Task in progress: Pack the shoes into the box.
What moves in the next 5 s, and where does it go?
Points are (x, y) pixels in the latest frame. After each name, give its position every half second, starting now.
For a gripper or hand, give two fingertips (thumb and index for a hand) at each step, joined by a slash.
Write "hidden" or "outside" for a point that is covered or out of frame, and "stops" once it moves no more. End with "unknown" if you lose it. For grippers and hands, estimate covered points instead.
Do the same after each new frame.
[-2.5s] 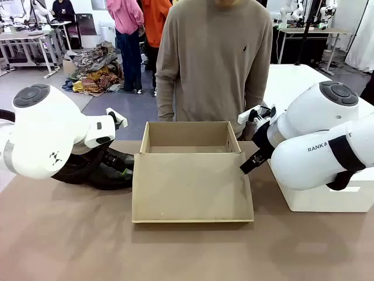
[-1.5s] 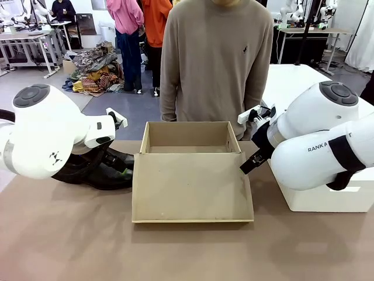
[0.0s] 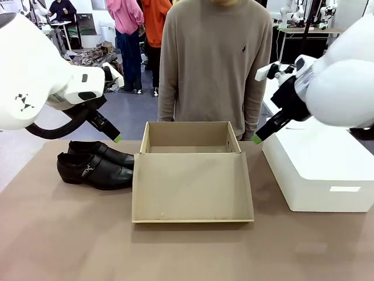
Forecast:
white tissue paper: (318, 151) (318, 151) (318, 151) (318, 151) (318, 151) (321, 148) (321, 121) (268, 60) (228, 74) (208, 118) (198, 144)
hand on the left: outside outside outside outside outside outside outside (225, 74)/(237, 98) (200, 83)/(210, 90) (156, 92)/(161, 101) (164, 117)/(165, 125)
hand on the right: (241, 139)/(244, 146) (240, 139)/(244, 146) (244, 138)/(248, 142) (254, 107)/(243, 107) (333, 137)/(348, 131) (329, 131)/(341, 128) (327, 104)/(338, 104) outside (225, 38)/(217, 35) (216, 87)/(211, 87) (218, 121)/(217, 131)
robot's left gripper: (118, 139)/(100, 124) (118, 129)/(107, 111) (111, 118)/(103, 99) (111, 116)/(102, 98) (111, 115)/(102, 97) (102, 117)/(95, 98) (80, 119)/(84, 98) (70, 118)/(80, 99) (71, 119)/(81, 101) (71, 120)/(80, 102) (70, 124)/(79, 108)
robot's right gripper: (273, 128)/(255, 141) (274, 114)/(261, 128) (274, 109)/(266, 124) stops

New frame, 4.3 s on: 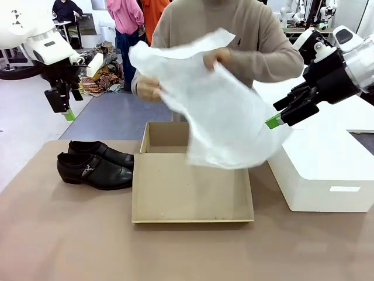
white tissue paper: (215, 105) (198, 138) (198, 154) (193, 162) (190, 165) (190, 169) (191, 168) (191, 162) (190, 166) stops
hand on the left: (157, 80)/(163, 88) (156, 111)/(157, 119) (176, 125)/(176, 135) (186, 145)/(178, 164) (189, 153)/(176, 179) (192, 151)/(179, 176) (189, 141)/(180, 162) (186, 132)/(186, 147) (206, 157)/(196, 181) (205, 155)/(195, 177) (192, 145)/(187, 159)
hand on the right: (212, 68)/(205, 62) (222, 116)/(220, 124) (211, 129)/(212, 141) (206, 107)/(202, 119) (198, 93)/(192, 101) (187, 106)/(184, 114) (183, 121)/(181, 133) (190, 128)/(189, 140) (204, 122)/(204, 135) (202, 128)/(209, 145) (197, 135)/(205, 150)
robot's left gripper: (71, 119)/(80, 100) (69, 122)/(78, 106) (75, 127)/(84, 113) (79, 128)/(88, 114) (79, 128)/(87, 114) (80, 131)/(89, 117) (84, 133)/(92, 120) (85, 139)/(93, 127) (86, 139)/(94, 127) (87, 140)/(94, 128) (88, 143)/(95, 131)

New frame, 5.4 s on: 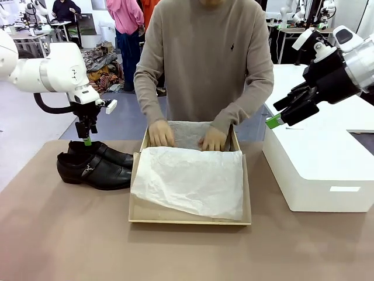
black leather shoe: (102, 156) (102, 156) (102, 155) (102, 154) (103, 153) (100, 149) (92, 133) (93, 114) (105, 110) (115, 112) (120, 111)
hand on the left: (174, 139)/(174, 148) (176, 151)/(174, 167) (163, 136)/(162, 148) (150, 116)/(148, 125) (136, 97)/(133, 102) (152, 121)/(149, 126) (165, 125)/(162, 131) (168, 125)/(164, 132) outside outside outside
hand on the right: (199, 142)/(203, 151) (199, 151)/(206, 158) (209, 137)/(216, 145) (219, 124)/(226, 132) (228, 111)/(235, 119) (244, 138)/(247, 143) (242, 140)/(245, 146) outside outside outside outside
robot's left gripper: (88, 145)/(95, 134) (88, 149)/(95, 138) (88, 152)/(95, 142) (90, 151)/(94, 146) (91, 150)/(92, 149) (88, 144)/(89, 144) (79, 131)/(80, 131) (75, 108)/(76, 107) (94, 103)/(94, 103) (98, 108)/(98, 108) (98, 108)/(98, 108)

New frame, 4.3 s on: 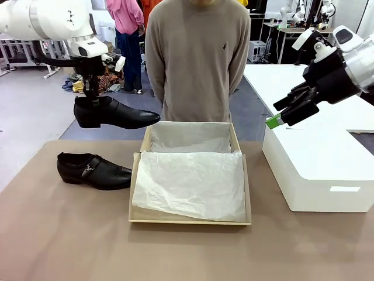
black leather shoe: (113, 113) (118, 112) (123, 110) (144, 113) (166, 116) (170, 118) (179, 123) (187, 128) (187, 133) (186, 138) (184, 143)
robot's left gripper: (98, 108)/(98, 108) (98, 108)/(98, 108) (107, 105)/(107, 105) (138, 107)/(138, 107) (155, 111)/(155, 110) (155, 112)/(155, 112) (161, 116)/(162, 115) (173, 123)/(173, 123) (171, 126)/(171, 125) (170, 133)/(170, 133) (169, 137)/(169, 137)

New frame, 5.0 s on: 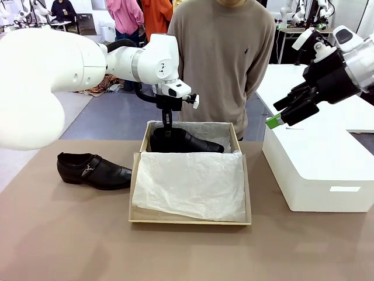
black leather shoe: (184, 143) (183, 145) (183, 147) (182, 149) (182, 149) (182, 149) (182, 148) (185, 143) (188, 138) (191, 134) (191, 137)
hand on the left: outside outside outside outside outside outside (168, 125)/(164, 132) (171, 124)/(170, 132) (174, 123)/(175, 133) (177, 124)/(179, 134) (175, 129)/(176, 139)
hand on the right: outside outside outside outside outside outside (240, 140)/(243, 146) (226, 136)/(227, 146) (212, 133)/(210, 146) (200, 130)/(197, 147) (197, 130)/(197, 148)
robot's left gripper: (169, 137)/(169, 137) (169, 140)/(169, 139) (168, 128)/(166, 121) (160, 118)/(157, 108) (164, 120)/(161, 109) (163, 120)/(161, 109) (142, 115)/(143, 103) (101, 122)/(110, 109) (94, 130)/(104, 117) (94, 129)/(105, 117) (91, 130)/(101, 117)

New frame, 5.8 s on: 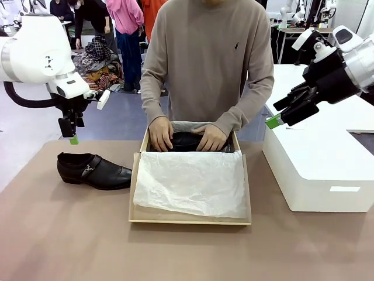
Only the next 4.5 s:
hand on the left: (172, 138)/(172, 148) (155, 116)/(151, 121) (156, 122)/(147, 128) (161, 106)/(153, 111) (165, 130)/(164, 145) (174, 134)/(168, 147) (180, 125)/(174, 135) (179, 96)/(180, 103) (178, 117)/(176, 122) outside
hand on the right: (192, 131)/(198, 150) (218, 104)/(222, 113) (224, 121)/(232, 129) (221, 104)/(227, 109) (203, 118)/(206, 128) (202, 126)/(208, 141) (209, 124)/(217, 138) (236, 109)/(240, 115) (243, 137)/(246, 143) outside
robot's left gripper: (74, 143)/(81, 127) (75, 144)/(83, 127) (76, 143)/(84, 127) (76, 147)/(87, 130) (72, 151)/(83, 136) (73, 151)/(83, 136) (77, 151)/(87, 136) (77, 155)/(87, 141) (77, 158)/(88, 145) (77, 162)/(88, 150)

